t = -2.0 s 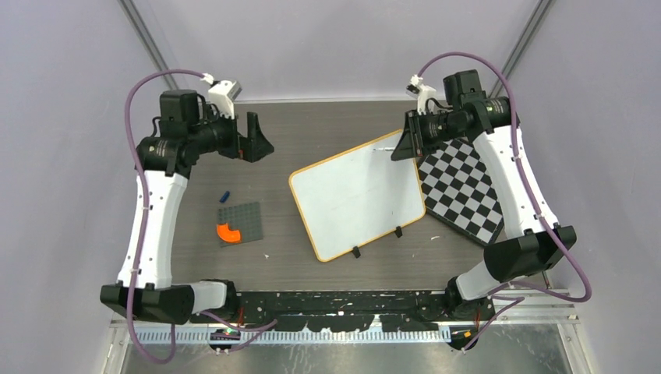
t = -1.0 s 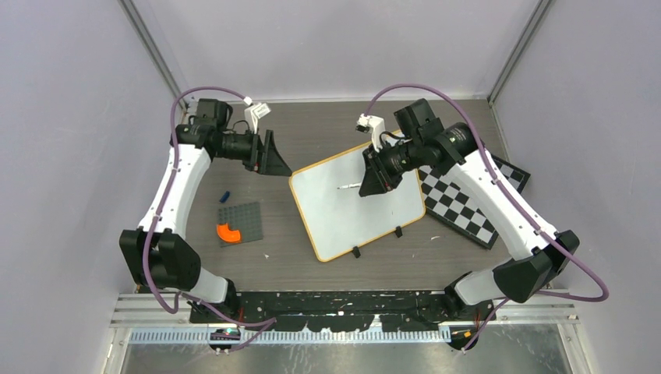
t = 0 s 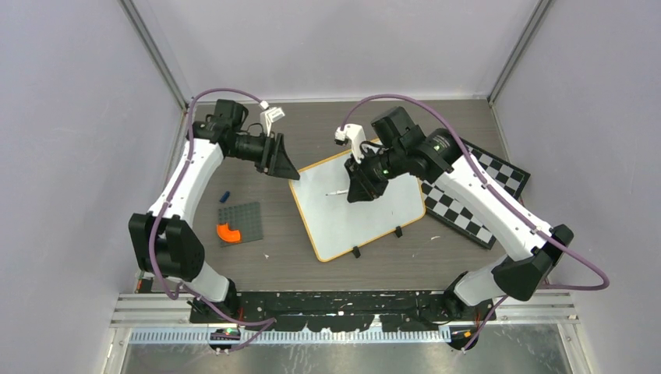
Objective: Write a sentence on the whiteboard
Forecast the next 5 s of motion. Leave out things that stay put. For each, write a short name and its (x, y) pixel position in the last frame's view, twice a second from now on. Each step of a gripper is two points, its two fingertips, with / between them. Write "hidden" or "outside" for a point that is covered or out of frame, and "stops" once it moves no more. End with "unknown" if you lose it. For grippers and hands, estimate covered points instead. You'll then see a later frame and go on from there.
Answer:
white marker pen: (343, 192) (332, 178) (327, 182) (321, 184) (318, 183) (315, 183) (324, 178) (324, 180) (320, 182) (317, 183) (319, 192)
robot's right gripper: (349, 199)/(351, 196) (337, 186)/(339, 183) (330, 189)/(332, 186) (326, 191)/(328, 188) (321, 192)/(323, 189) (321, 189)/(323, 186) (327, 184)/(329, 181) (330, 185)/(332, 182) (324, 189)/(326, 186) (322, 188)/(324, 186) (327, 199)/(329, 197)

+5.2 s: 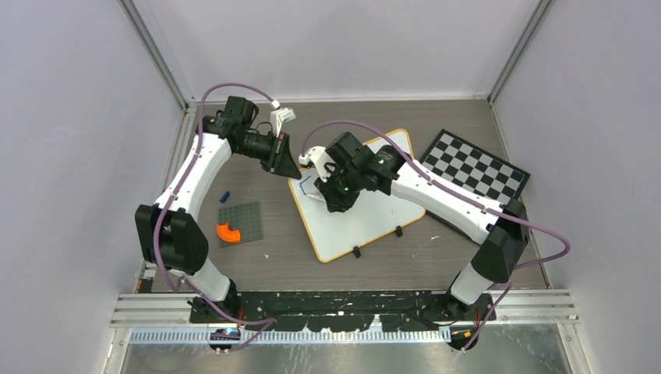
white marker pen: (321, 198) (321, 197) (321, 196) (320, 195) (324, 192) (325, 194) (324, 199) (323, 205) (324, 200) (324, 179) (324, 180)
robot's left gripper: (301, 175)/(302, 176) (301, 175)/(302, 176) (301, 175)/(302, 176) (301, 175)/(302, 176) (301, 175)/(302, 176) (294, 168)/(304, 176) (297, 171)/(302, 197) (313, 197)/(314, 211) (317, 202)/(317, 203) (317, 182)/(317, 183) (318, 185)/(318, 186)
robot's right gripper: (331, 208)/(333, 206) (334, 214)/(335, 211) (330, 207)/(332, 204) (329, 207)/(331, 204) (335, 202)/(336, 200) (336, 203)/(338, 200) (333, 212)/(334, 209) (328, 219)/(329, 216) (325, 213)/(328, 205) (322, 199)/(327, 194) (321, 198)/(326, 193)

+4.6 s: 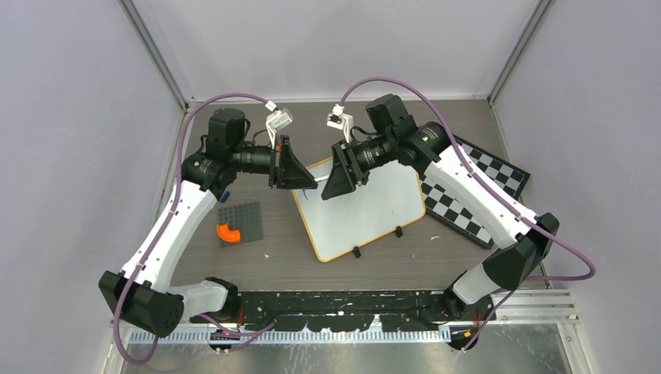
white marker pen: (324, 178) (324, 181) (324, 184) (325, 188) (327, 193) (332, 195) (338, 195) (333, 196) (333, 190) (334, 184) (331, 183)
robot's left gripper: (317, 182)/(317, 183) (318, 185)/(318, 186) (318, 189)/(318, 190) (319, 194)/(319, 195) (311, 179)/(312, 191) (283, 164)/(299, 175) (291, 178)/(301, 183) (298, 182)/(302, 184) stops
robot's right gripper: (322, 198)/(326, 193) (321, 198)/(326, 194) (321, 199)/(325, 196) (322, 200)/(323, 199) (327, 200)/(328, 198) (352, 211)/(354, 209) (347, 203)/(348, 201) (339, 204)/(340, 202) (338, 196)/(340, 194) (336, 192)/(339, 190) (335, 190)/(337, 188)

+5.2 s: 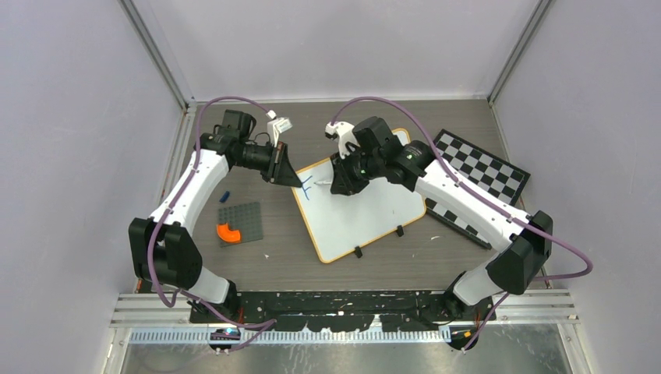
white marker pen: (329, 183) (330, 192) (335, 189) (335, 183) (336, 184) (338, 190) (343, 185) stops
robot's right gripper: (333, 191)/(335, 189) (334, 199)/(336, 197) (338, 196)/(341, 194) (339, 189)/(341, 187) (339, 192)/(342, 190) (342, 198)/(344, 196) (345, 196)/(347, 194) (348, 190)/(351, 188) stops

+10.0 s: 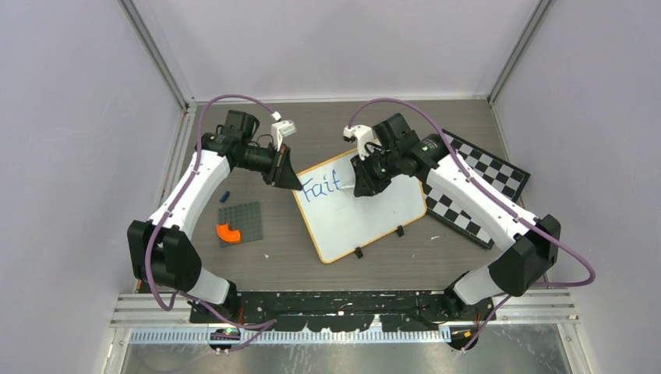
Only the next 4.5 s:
white marker pen: (354, 186) (356, 177) (355, 169) (357, 181) (357, 176) (357, 174) (360, 179) (363, 184) (368, 181) (373, 175)
robot's right gripper: (357, 193)/(359, 191) (359, 184)/(361, 182) (357, 175)/(360, 173) (360, 188)/(362, 186) (360, 189)/(362, 187) (357, 180)/(360, 178) (361, 179)/(363, 177) (366, 191)/(368, 189) (364, 191)/(366, 189) (374, 184)/(376, 182)

